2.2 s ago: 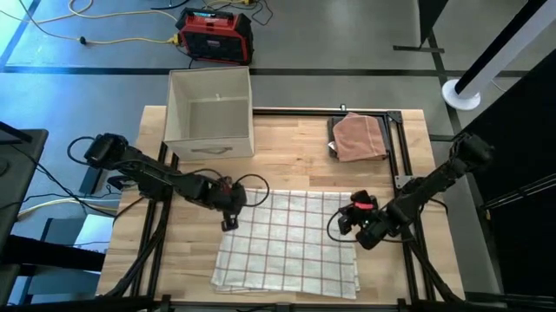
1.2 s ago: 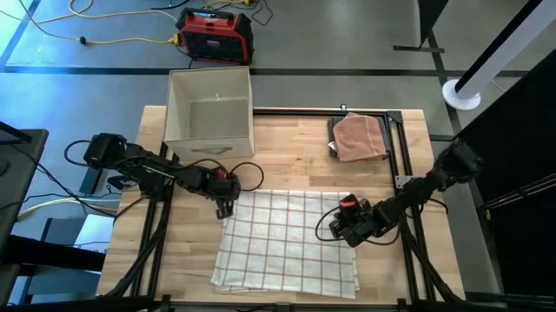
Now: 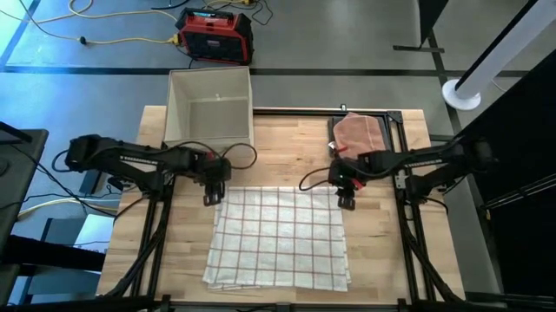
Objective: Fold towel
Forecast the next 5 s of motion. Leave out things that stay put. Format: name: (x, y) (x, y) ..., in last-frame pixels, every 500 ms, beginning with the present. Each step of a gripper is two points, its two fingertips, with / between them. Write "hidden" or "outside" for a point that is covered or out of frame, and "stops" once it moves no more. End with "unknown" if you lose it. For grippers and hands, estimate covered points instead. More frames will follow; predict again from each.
white checkered towel: (278, 237) (278, 237) (277, 236) (279, 225) (284, 237) (289, 250) (294, 262) (293, 263) (291, 252) (292, 231) (295, 222)
left gripper: (220, 196)/(222, 181) (222, 196)/(235, 198) (222, 195)/(235, 198) (222, 192)/(236, 195) (224, 218)/(234, 220) (225, 245)/(232, 244) (226, 271)/(229, 269) (222, 274)/(230, 269) (230, 245)/(235, 240) (233, 225)/(236, 222) (228, 224)/(231, 219)
right gripper: (337, 193)/(335, 179) (335, 192)/(335, 182) (333, 190)/(333, 185) (333, 184)/(333, 179) (341, 214)/(341, 210) (350, 244)/(348, 240) (359, 274)/(356, 270) (362, 276)/(354, 267) (347, 247)/(343, 240) (343, 217)/(341, 214) (344, 209)/(342, 201)

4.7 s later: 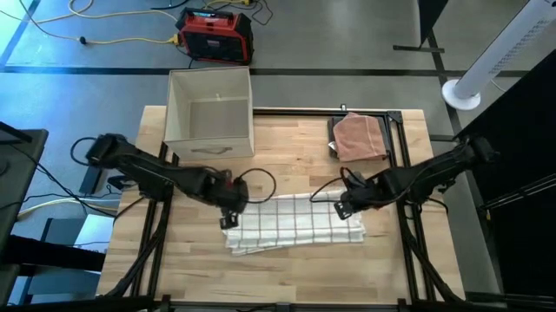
white checkered towel: (295, 222) (295, 222) (296, 217) (297, 213) (295, 207) (294, 206) (294, 205) (294, 205) (294, 205) (294, 205) (320, 178)
left gripper: (235, 217)/(237, 213) (224, 229)/(228, 223) (238, 227)/(241, 222) (252, 225)/(254, 221) (262, 222)/(263, 217) (260, 218)/(262, 214) (261, 212)/(263, 209) (250, 221)/(251, 218) (238, 234)/(239, 232) (232, 245)/(234, 242) (236, 237)/(237, 234)
right gripper: (342, 205)/(341, 202) (346, 211)/(342, 200) (333, 200)/(331, 192) (321, 190)/(319, 184) (291, 192)/(290, 187) (288, 195)/(288, 185) (302, 201)/(301, 191) (307, 196)/(305, 185) (303, 188)/(301, 179) (297, 187)/(295, 181) (314, 161)/(312, 156)

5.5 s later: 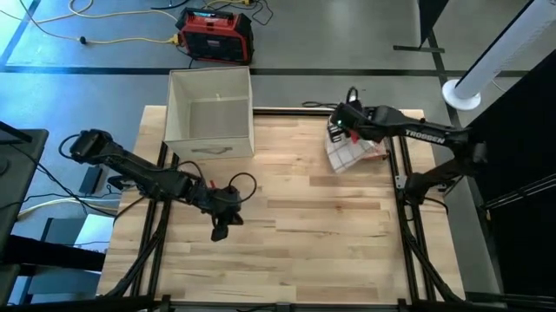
white checkered towel: (352, 145) (358, 140) (362, 137) stops
left gripper: (242, 224)/(243, 222) (244, 218)/(245, 216) (249, 210)/(250, 207) (252, 186)/(252, 183) (241, 169)/(241, 166) (236, 173)/(236, 170) (231, 171)/(231, 168) (227, 169)/(227, 166) (224, 171)/(224, 169) (222, 175)/(222, 173) (220, 179)/(220, 178)
right gripper: (337, 130)/(335, 126) (351, 122)/(349, 117) (360, 121)/(358, 114) (339, 151)/(338, 143) (320, 174)/(320, 172) (329, 179)/(329, 176) (340, 174)/(340, 171) (351, 168)/(351, 166) (352, 170)/(352, 167) (352, 173)/(352, 171) (351, 177)/(351, 174)

